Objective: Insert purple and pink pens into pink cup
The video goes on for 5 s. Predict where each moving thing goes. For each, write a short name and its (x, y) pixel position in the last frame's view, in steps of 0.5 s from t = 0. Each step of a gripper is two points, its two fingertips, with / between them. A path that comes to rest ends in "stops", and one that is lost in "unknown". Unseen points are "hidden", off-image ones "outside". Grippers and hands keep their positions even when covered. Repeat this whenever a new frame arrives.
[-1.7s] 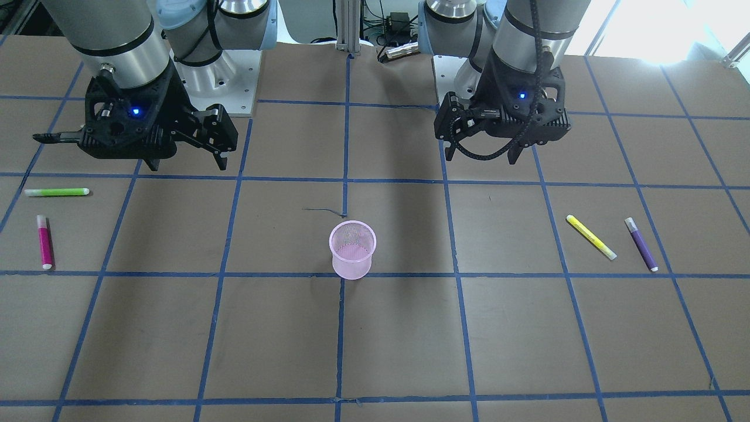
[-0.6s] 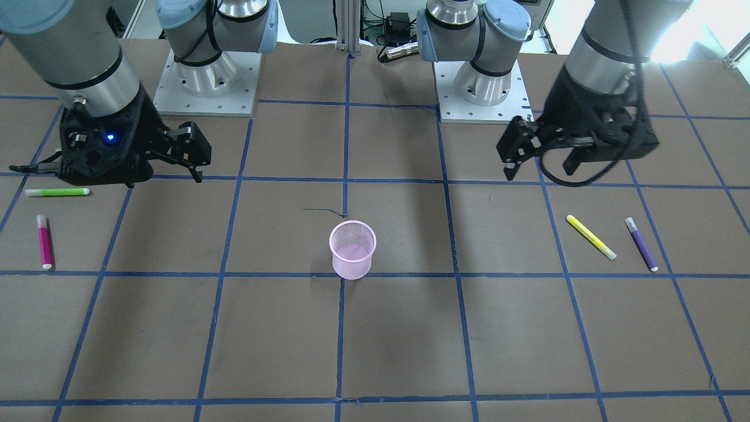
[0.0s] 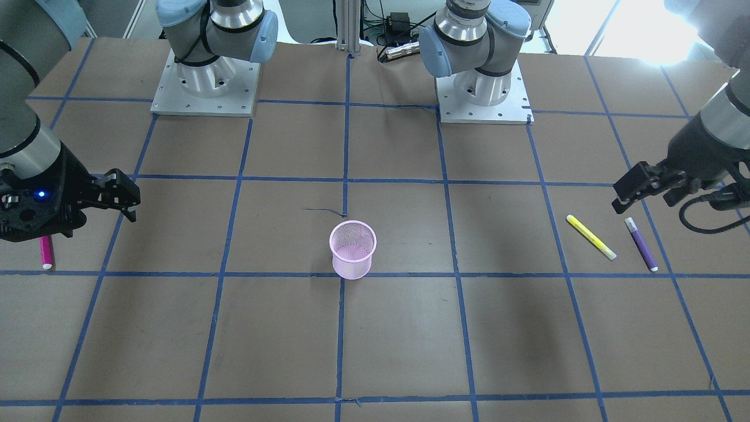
pink pen: (45, 241) (45, 241) (45, 241) (45, 241) (45, 241) (47, 242) (55, 243) (64, 245) (178, 223) (288, 212) (351, 225)
purple pen: (641, 244) (641, 244) (641, 244) (641, 244) (641, 244) (643, 243) (650, 241) (657, 240) (634, 221) (603, 202) (571, 189)
robot's left gripper: (662, 203)/(614, 210) (699, 251)/(652, 248) (694, 263)/(653, 260) (670, 255)/(637, 257) (663, 261)/(633, 264) (649, 265)/(641, 266) (653, 266)/(650, 266) (666, 264)/(662, 264) (660, 250)/(656, 251) (603, 225)/(599, 225) (575, 212)/(570, 213)
robot's right gripper: (133, 216)/(75, 230) (106, 250)/(55, 268) (82, 250)/(34, 270) (70, 247)/(24, 267) (68, 249)/(30, 266) (58, 257)/(44, 264) (46, 262)/(37, 266) (74, 263)/(63, 267) (179, 238)/(169, 244) (323, 211)/(314, 217) (380, 232)/(372, 238)

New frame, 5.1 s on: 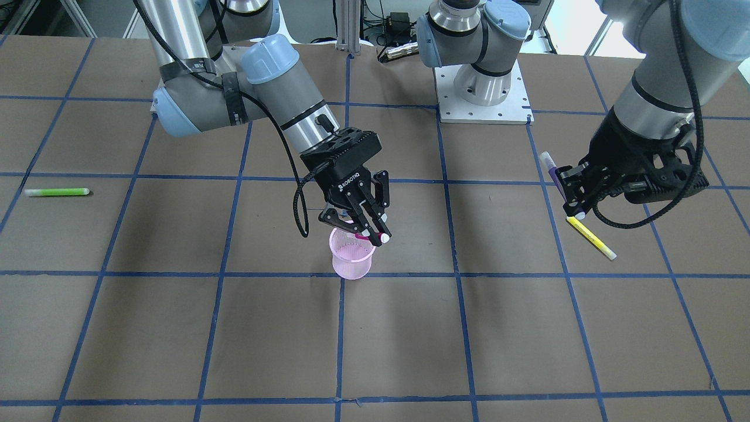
pink pen: (367, 229) (363, 236) (358, 242) stops
purple pen: (562, 185) (554, 188) (546, 191) (538, 193) (451, 209) (380, 223) (360, 228) (341, 232) (347, 237) (352, 242) (352, 245)
robot's left gripper: (574, 212)/(570, 213) (574, 212)/(569, 213) (573, 212)/(569, 213) (554, 219)/(549, 219) (450, 241)/(444, 240) (363, 242)/(357, 241) (338, 243)/(333, 241) (334, 253)/(330, 252) (339, 264)/(335, 263) (347, 263)/(343, 262) (361, 260)/(323, 250)
robot's right gripper: (385, 235)/(378, 242) (385, 245)/(378, 251) (384, 242)/(369, 254) (374, 248)/(332, 277) (302, 255)/(246, 281) (246, 215)/(181, 231) (232, 184)/(169, 187) (223, 182)/(160, 180) stops

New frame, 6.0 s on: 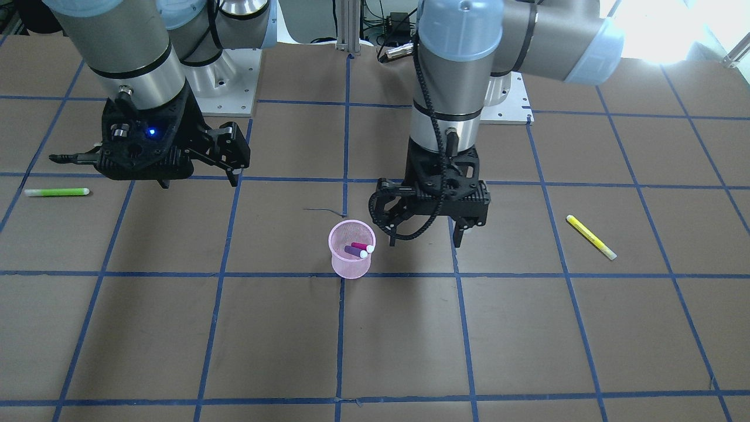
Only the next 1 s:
robot's left gripper: (453, 244)/(395, 243) (520, 193)/(465, 198) (512, 169)/(456, 168)

